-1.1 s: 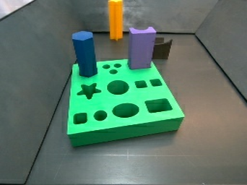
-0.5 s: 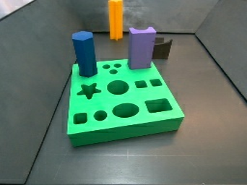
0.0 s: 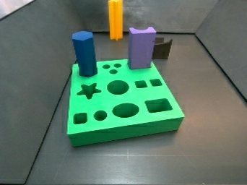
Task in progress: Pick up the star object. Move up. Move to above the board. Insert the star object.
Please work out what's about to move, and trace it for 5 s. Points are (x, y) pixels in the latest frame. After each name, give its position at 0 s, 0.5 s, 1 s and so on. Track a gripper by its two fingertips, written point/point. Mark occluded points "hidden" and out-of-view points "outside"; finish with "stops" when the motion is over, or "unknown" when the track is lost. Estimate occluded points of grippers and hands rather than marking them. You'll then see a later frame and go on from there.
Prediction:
orange star peg: (116, 20) (116, 20) (116, 20) (116, 20) (115, 20) (115, 20) (113, 15) (109, 6) (106, 1) (109, 1) (111, 2)
gripper: outside outside (127, 4)/(107, 4) (124, 10)/(112, 10) (121, 10)/(111, 10) (121, 11)/(112, 11) (122, 1)/(112, 1) outside outside outside outside

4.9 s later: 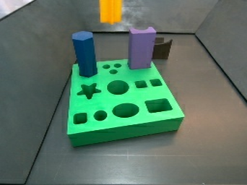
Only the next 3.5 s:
orange star peg: (111, 2) (111, 5) (103, 15) (94, 25) (87, 44) (86, 54) (81, 59) (85, 63)
gripper: outside outside outside (108, 4)/(88, 1) (99, 29)/(80, 25) (99, 43)/(81, 40) (93, 47)/(74, 45) (97, 50)/(77, 50)

